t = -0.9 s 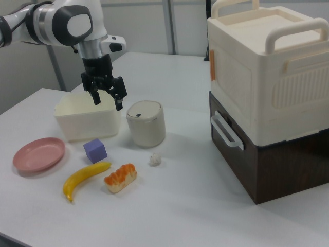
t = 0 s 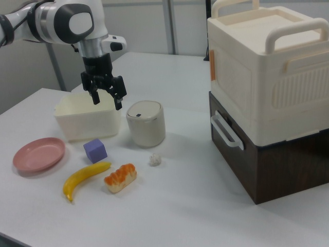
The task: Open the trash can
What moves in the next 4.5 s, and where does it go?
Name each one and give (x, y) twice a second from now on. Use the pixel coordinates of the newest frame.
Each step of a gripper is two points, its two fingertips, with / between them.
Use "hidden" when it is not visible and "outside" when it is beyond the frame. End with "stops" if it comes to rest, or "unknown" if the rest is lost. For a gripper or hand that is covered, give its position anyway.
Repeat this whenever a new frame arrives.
gripper: (119, 108)/(99, 104) (119, 109)/(99, 105) (120, 110)/(104, 107) (120, 111)/(110, 109) (126, 108)/(116, 106) (142, 96)/(136, 95) (149, 99)/(143, 98) (144, 109)/(140, 109) (144, 107)/(140, 107) (134, 98)/(123, 98)

